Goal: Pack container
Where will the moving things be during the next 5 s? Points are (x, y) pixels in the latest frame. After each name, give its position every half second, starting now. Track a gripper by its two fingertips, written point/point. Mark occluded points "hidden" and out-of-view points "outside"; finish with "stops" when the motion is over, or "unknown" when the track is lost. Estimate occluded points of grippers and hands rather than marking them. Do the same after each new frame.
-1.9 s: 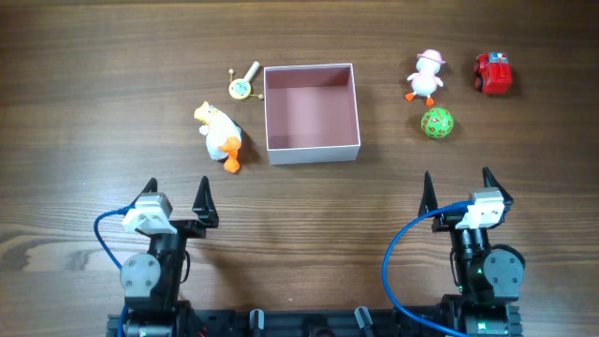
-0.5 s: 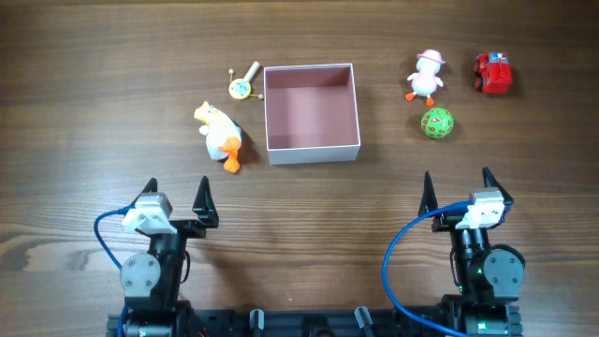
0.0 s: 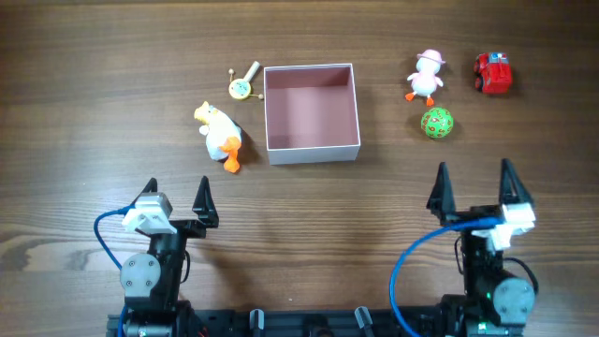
small duck toy with pink hat: (426, 78) (426, 78) (426, 78) (426, 78) (426, 78) (426, 78) (426, 78) (428, 72) (432, 59) (436, 46) (351, 36)
robot's right gripper: (446, 165)/(504, 159) (457, 106)/(526, 93) (438, 29)/(492, 16) (405, 41)/(446, 32) (417, 39)/(461, 45) (410, 62)/(450, 70) (411, 71)/(450, 83) (409, 78)/(446, 89) (418, 80)/(437, 85) (431, 45)/(442, 47) (338, 36)/(349, 35)

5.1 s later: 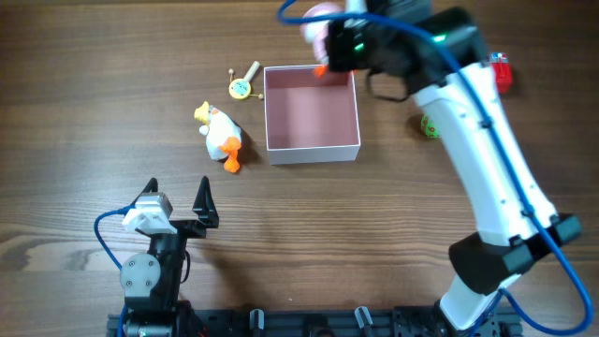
small duck toy with pink hat: (329, 37) (300, 84) (292, 97) (288, 121) (292, 133) stops
red toy truck: (493, 73) (493, 73) (493, 73) (493, 73) (493, 73) (493, 73) (493, 73) (493, 73) (493, 73) (490, 71) (453, 36)
robot's right gripper: (317, 52)/(328, 51) (288, 97)/(298, 95) (283, 105)/(297, 102) (273, 100)/(299, 96) (303, 60)/(344, 61) (508, 42)/(554, 60) (480, 78)/(523, 85) (482, 67)/(525, 65) (476, 74)/(513, 72) (485, 72)/(504, 71) (461, 24)/(483, 21)

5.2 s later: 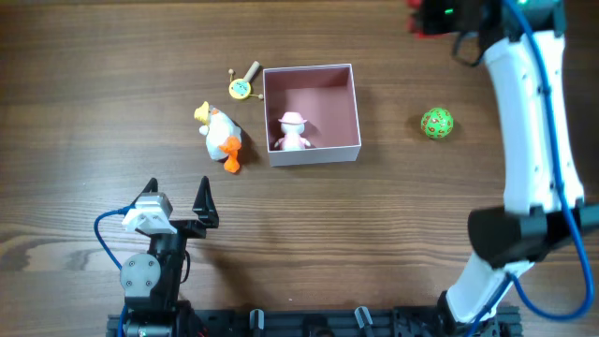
red toy truck: (429, 13) (347, 68) (332, 82) (332, 88) (333, 95) (334, 98) stops
robot's right gripper: (415, 10)/(439, 8) (338, 71)/(359, 70) (323, 81)/(343, 81) (324, 88)/(343, 88) (325, 95)/(344, 94) (321, 95)/(348, 93) (325, 53)/(366, 50) (456, 57)/(505, 79) (427, 94)/(469, 114) (414, 110)/(453, 127) (414, 119)/(454, 135)

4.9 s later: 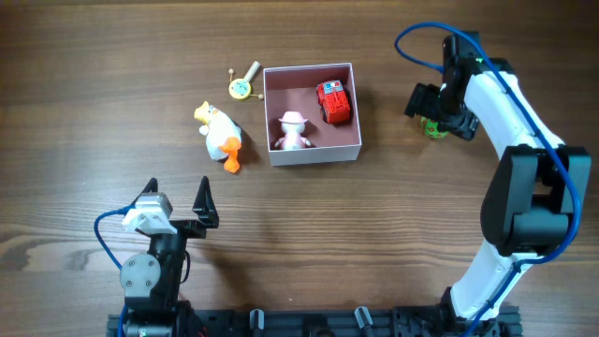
green patterned ball: (437, 123) (437, 120) (438, 117) (415, 91) (362, 87) (335, 109) (337, 122) (338, 133) (330, 138) (335, 137) (337, 134)
robot's right gripper: (414, 116)/(453, 132) (417, 113)/(456, 129) (423, 124)/(446, 132) (426, 71)/(449, 78) (320, 96)/(345, 95) (316, 116)/(343, 114) (316, 124)/(349, 120) (320, 112)/(357, 109) (411, 35)/(458, 49) (516, 37)/(558, 64) (512, 51)/(551, 77)

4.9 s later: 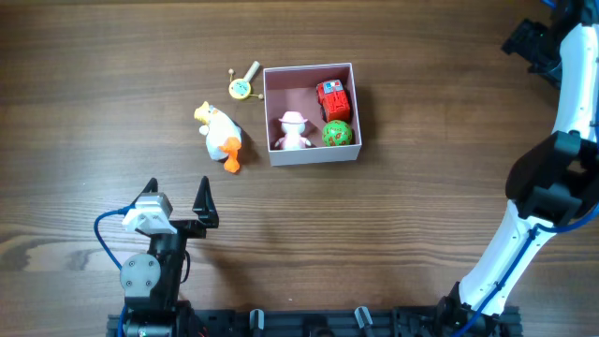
white plush duck with orange feet: (220, 135) (220, 135) (220, 135) (220, 135) (220, 135) (220, 135) (220, 135) (218, 136) (217, 137) (230, 124) (252, 101)
robot's left gripper: (156, 180)/(204, 178) (145, 163)/(200, 172) (154, 120)/(214, 143) (197, 120)/(238, 118) (192, 147)/(232, 133) (188, 139)/(227, 121) (192, 148)/(230, 129) (200, 142)/(240, 127) (198, 152)/(238, 136) (211, 147)/(224, 142) (211, 68)/(226, 64)
robot's right gripper: (512, 52)/(551, 78) (517, 36)/(555, 63) stops

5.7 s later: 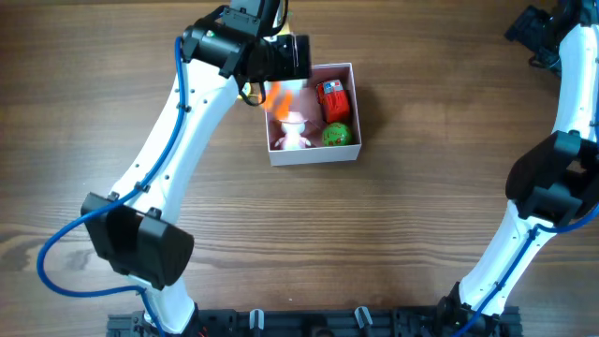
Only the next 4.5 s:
white plush duck with orange feet: (284, 69) (284, 87) (285, 98) stops
robot's left gripper: (259, 65)/(307, 62) (261, 60)/(309, 57) (251, 51)/(261, 49) (270, 75)/(270, 75) (283, 81)/(283, 81) (291, 89)/(291, 89) (311, 97)/(311, 97) (290, 76)/(290, 76) (275, 74)/(275, 74) (273, 84)/(273, 84)

